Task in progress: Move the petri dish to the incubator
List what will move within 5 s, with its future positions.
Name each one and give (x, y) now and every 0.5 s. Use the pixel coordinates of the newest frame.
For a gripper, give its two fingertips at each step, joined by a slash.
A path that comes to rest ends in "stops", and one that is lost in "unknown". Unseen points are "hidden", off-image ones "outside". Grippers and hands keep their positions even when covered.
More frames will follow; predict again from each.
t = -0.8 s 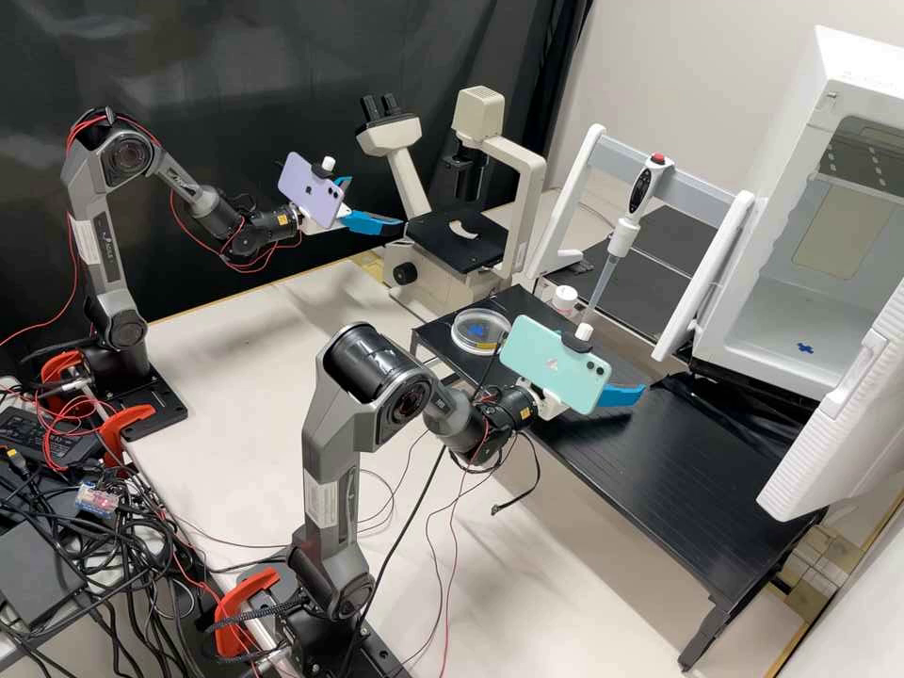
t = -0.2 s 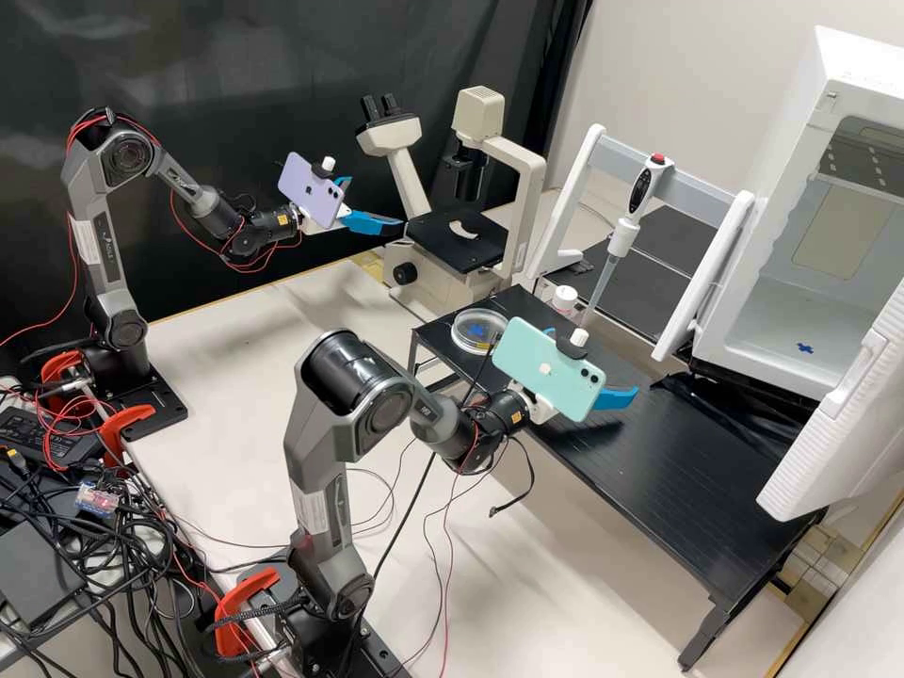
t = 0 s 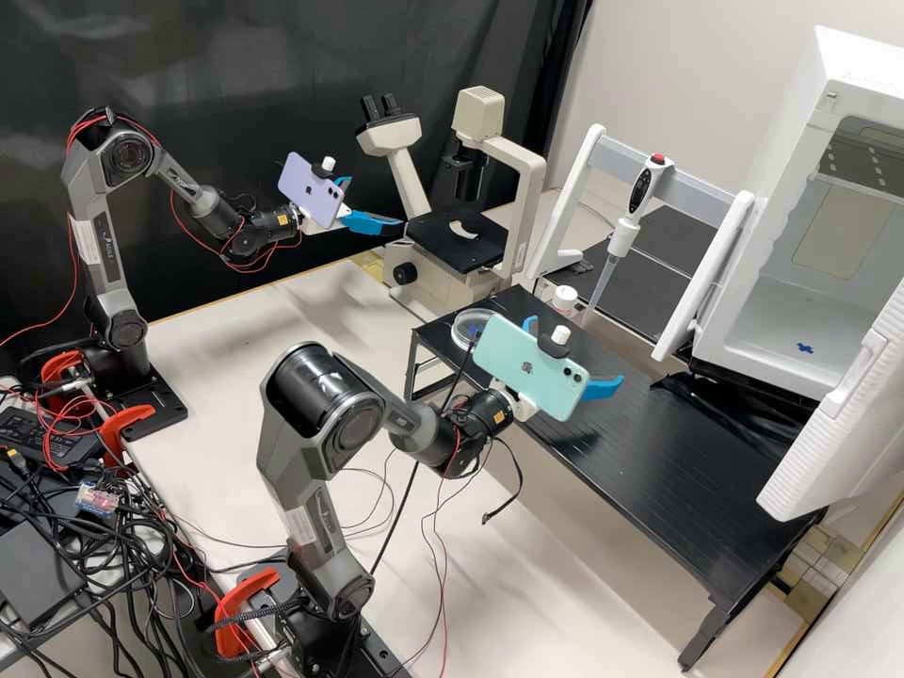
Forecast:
clear petri dish: (480, 331) (480, 331) (480, 331) (480, 331) (483, 331) (486, 333) (520, 342) (614, 366) (706, 364) (768, 352) (807, 347)
robot's right gripper: (621, 382)/(547, 326) (549, 338)/(467, 301) (525, 351)/(446, 322) (514, 335)/(468, 317) (514, 336)/(468, 318) (514, 338)/(469, 320) (546, 354)/(501, 330) (656, 402)/(612, 363) (735, 391)/(687, 348) (802, 374)/(755, 329) (840, 368)/(796, 324)

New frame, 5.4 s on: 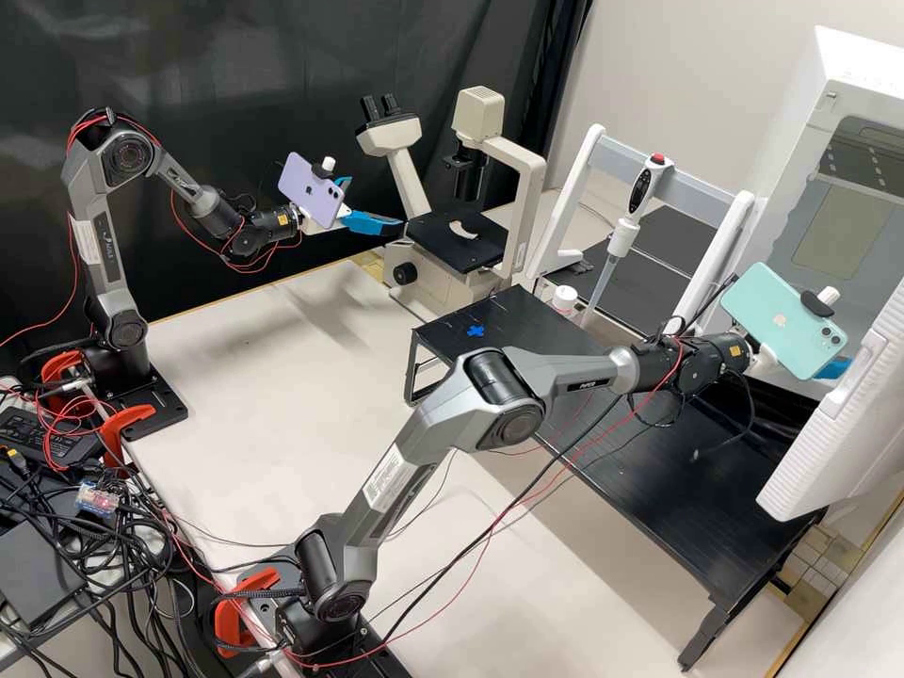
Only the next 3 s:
robot's right gripper: (853, 361)/(809, 318) (855, 369)/(811, 329) (862, 386)/(788, 319) (858, 397)/(783, 332) (855, 404)/(780, 335) (827, 413)/(748, 340) (733, 388)/(652, 315)

